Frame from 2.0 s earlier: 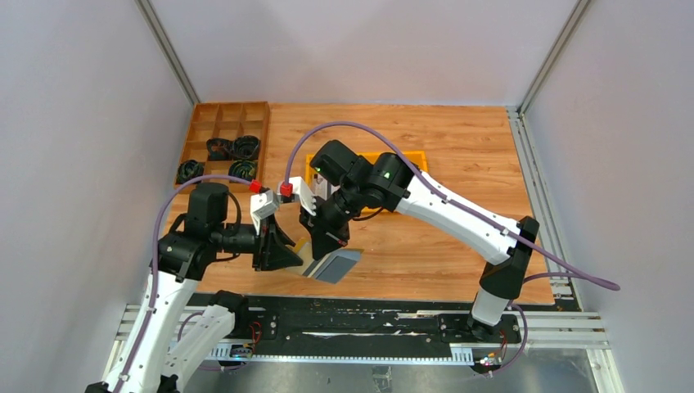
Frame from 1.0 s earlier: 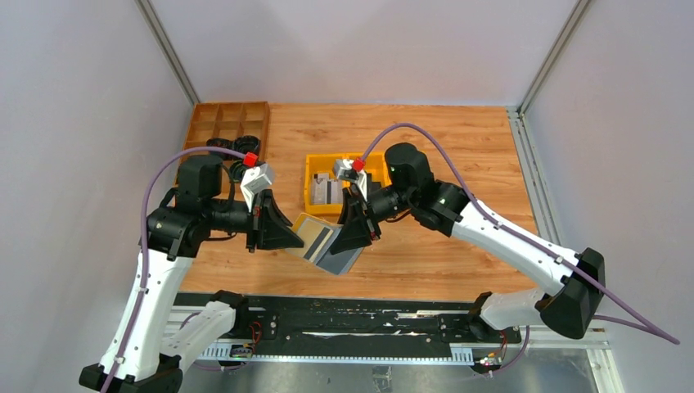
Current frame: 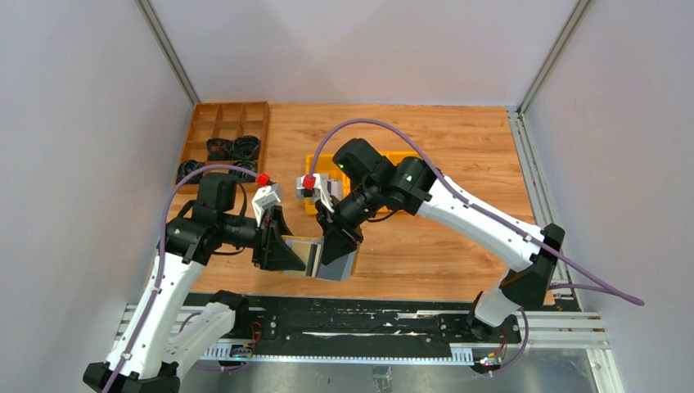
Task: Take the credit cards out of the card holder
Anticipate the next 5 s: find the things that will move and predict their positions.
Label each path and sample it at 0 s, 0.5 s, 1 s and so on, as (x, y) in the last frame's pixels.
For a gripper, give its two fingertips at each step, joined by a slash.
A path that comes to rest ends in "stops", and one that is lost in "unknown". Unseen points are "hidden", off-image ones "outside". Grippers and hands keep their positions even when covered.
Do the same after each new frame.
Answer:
yellow card holder with grey sleeves: (318, 258) (317, 252) (312, 221) (311, 208) (313, 206) (313, 210) (312, 213) (304, 199) stops
gold credit card: (305, 256) (308, 253) (308, 222) (306, 209) (308, 208) (311, 211) (315, 214) (341, 196) (390, 182) (411, 183) (408, 189)
robot's left gripper: (308, 257)/(306, 266) (307, 260)/(307, 260) (308, 230)/(308, 231) (312, 212)/(312, 212) (312, 211)/(312, 212) (312, 217)/(312, 219) (311, 219)/(311, 220) (307, 208)/(307, 209) (291, 208)/(292, 209) (291, 214)/(292, 214) (293, 215)/(294, 215)
robot's right gripper: (322, 262)/(322, 257) (327, 252)/(325, 243) (342, 211)/(343, 195) (324, 210)/(323, 203) (314, 207)/(313, 206) (313, 207)/(313, 207) (324, 214)/(324, 214) (346, 197)/(346, 197) (404, 172)/(404, 172) (411, 178)/(411, 178) (403, 181)/(410, 181)

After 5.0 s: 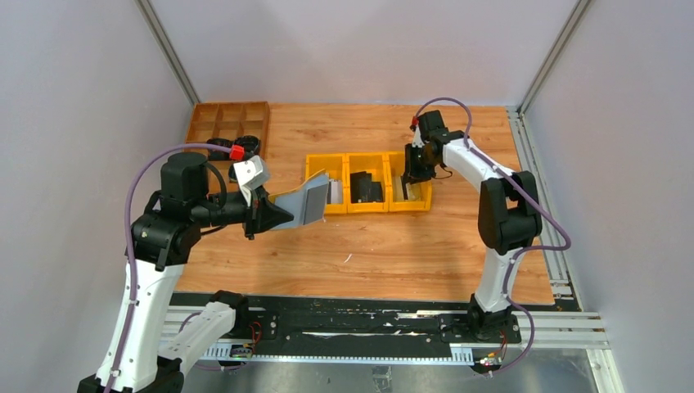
yellow card holder with grey sleeves: (300, 202) (301, 200) (298, 203) (295, 207) (291, 210) (283, 214) (293, 216) (292, 220) (293, 223) (295, 226) (299, 228)
silver-white credit card: hidden hidden hidden hidden hidden (279, 220) (286, 223) (285, 229) (285, 232) (287, 234) (291, 236)
robot's left gripper: (293, 214)/(294, 215) (292, 215)/(292, 216) (287, 226)/(287, 227) (287, 227)/(287, 228) (285, 205)/(293, 247) (283, 203)/(296, 238) (286, 212)/(293, 246) (288, 218)/(292, 240) (288, 219)/(292, 251) (287, 224)/(291, 259) (287, 231)/(289, 254)
robot's right gripper: (403, 182)/(409, 182) (356, 174)/(370, 164) (329, 221)/(334, 196) (320, 236)/(324, 206) (309, 212)/(311, 209) (303, 217)/(306, 213) (316, 217)/(319, 213) (313, 224)/(316, 220) stops

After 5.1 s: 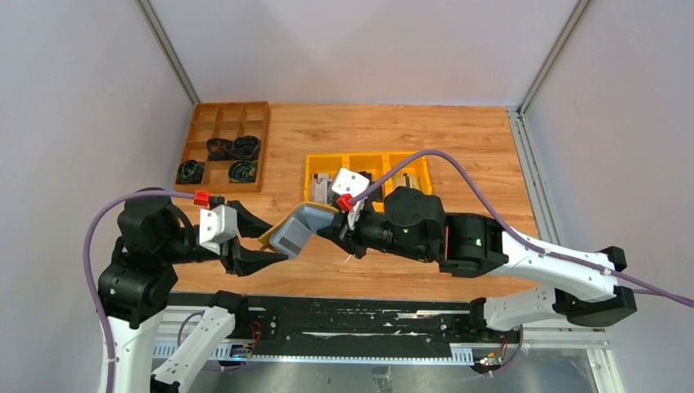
robot's right gripper: (318, 228)/(320, 223) (319, 229)/(321, 224) (317, 235)/(319, 230) (324, 228)/(325, 223) (322, 233)/(324, 228) (325, 232)/(327, 227) (325, 233)/(326, 229) (322, 234)/(324, 229) (320, 235)/(321, 230) (318, 238)/(320, 233) (307, 248)/(308, 243)

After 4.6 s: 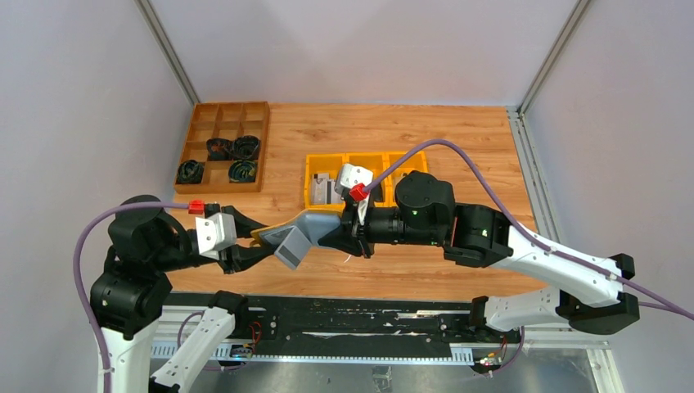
yellow card holder with grey sleeves: (296, 233) (293, 235) (292, 209) (298, 219) (306, 236) (307, 246) (309, 243) (306, 230) (300, 208) stops
silver-white credit card: (292, 248) (294, 246) (282, 213) (282, 223) (289, 239) (290, 249) (290, 245) (288, 233) (286, 213) (289, 208) (291, 214)
robot's left gripper: (280, 227)/(284, 245) (285, 238)/(286, 246) (273, 210)/(273, 211) (287, 227)/(288, 228) (298, 238)/(298, 240) (300, 243)/(296, 257) (299, 248)/(298, 250) (297, 243)/(297, 244) (293, 218)/(293, 218) (299, 214)/(299, 215) (302, 221)/(302, 222)
robot's right gripper: (318, 240)/(319, 235) (307, 247)/(308, 242) (322, 207)/(337, 186) (313, 215)/(320, 188) (318, 237)/(316, 227) (319, 242)/(318, 239) (321, 238)/(320, 235) (324, 240)/(320, 225) (329, 207)/(333, 188) (311, 213)/(312, 205) (309, 212)/(308, 208)

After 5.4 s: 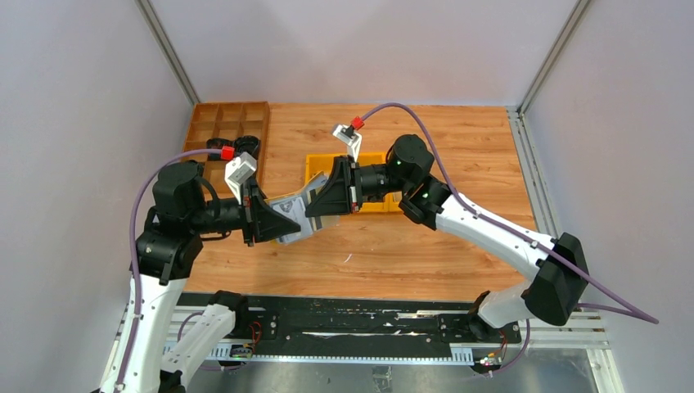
yellow card holder with grey sleeves: (304, 211) (302, 217) (302, 223) (303, 220) (302, 218) (303, 218) (304, 218) (303, 212) (295, 200) (291, 199) (290, 204)
silver-white credit card: (292, 218) (292, 221) (296, 226) (297, 223) (296, 222) (301, 222) (307, 222) (309, 218) (330, 199) (334, 188) (330, 186)
robot's left gripper: (301, 225)/(301, 226) (301, 226)/(302, 231) (302, 232)/(302, 235) (301, 229)/(301, 231) (300, 225)/(301, 227) (300, 226)/(300, 228) (300, 225)/(300, 227) (299, 219)/(299, 220) (293, 209)/(293, 211) (276, 197)/(277, 199) (281, 211)/(282, 212)
robot's right gripper: (305, 213)/(304, 212) (303, 215)/(303, 215) (310, 221)/(310, 221) (316, 221)/(316, 221) (310, 227)/(307, 222) (311, 225)/(311, 225) (320, 227)/(320, 227) (319, 224)/(316, 221) (329, 208)/(329, 208) (346, 187)/(346, 187) (326, 187)/(326, 187)

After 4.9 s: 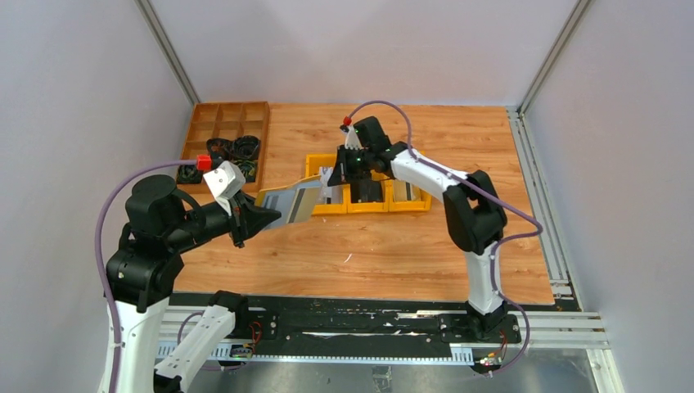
yellow card holder with grey sleeves: (290, 203) (289, 204) (289, 203) (291, 200) (292, 197) (289, 214) (285, 245) (279, 256) (276, 256) (280, 238) (284, 223)
robot's left gripper: (280, 210)/(281, 211) (281, 213)/(282, 215) (279, 209)/(280, 211) (282, 204)/(282, 206) (284, 205)/(284, 207) (265, 181)/(285, 216) (273, 190)/(290, 229) (294, 228)/(296, 247) (296, 230)/(296, 234) (289, 197)/(290, 200) (281, 192)/(290, 215)
robot's right gripper: (328, 184)/(328, 184) (316, 186)/(323, 186) (318, 158)/(335, 153) (331, 224)/(328, 203) (314, 215)/(313, 191) (310, 206)/(310, 204) (315, 244)/(315, 241) (300, 246)/(300, 244) (305, 255)/(302, 234) (296, 214)/(296, 205) (301, 210)/(301, 207)

